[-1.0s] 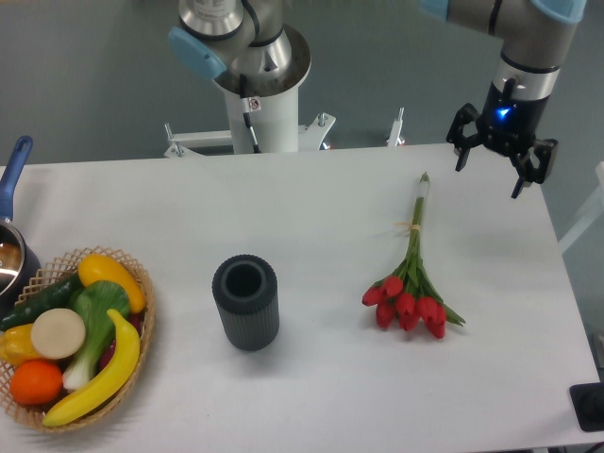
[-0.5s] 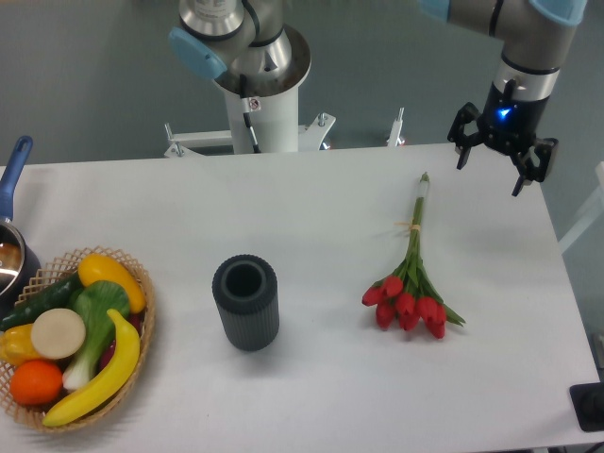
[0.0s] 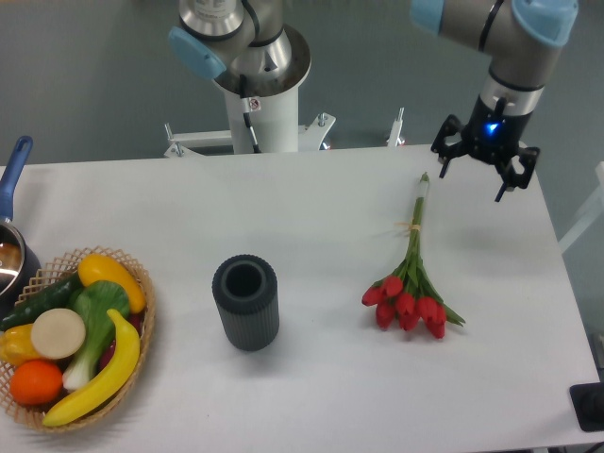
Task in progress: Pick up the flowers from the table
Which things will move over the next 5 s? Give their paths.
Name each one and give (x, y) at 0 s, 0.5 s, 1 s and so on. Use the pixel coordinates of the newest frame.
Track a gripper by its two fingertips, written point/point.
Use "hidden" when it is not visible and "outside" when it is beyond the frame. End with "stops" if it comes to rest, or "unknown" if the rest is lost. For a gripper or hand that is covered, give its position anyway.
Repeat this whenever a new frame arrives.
red tulip bouquet: (413, 266) (413, 266) (413, 266) (413, 266) (413, 266) (413, 266) (417, 265) (423, 264) (429, 263) (426, 244) (405, 209)
gripper: (496, 196)/(445, 175) (459, 219)/(413, 198) (434, 247)/(391, 224) (439, 248)/(396, 226) (437, 259)/(396, 237) (429, 263)/(395, 244) (423, 259)/(404, 249) (424, 257)/(412, 251) (444, 248)/(432, 242) (445, 231)/(428, 226) (408, 211)/(388, 204)

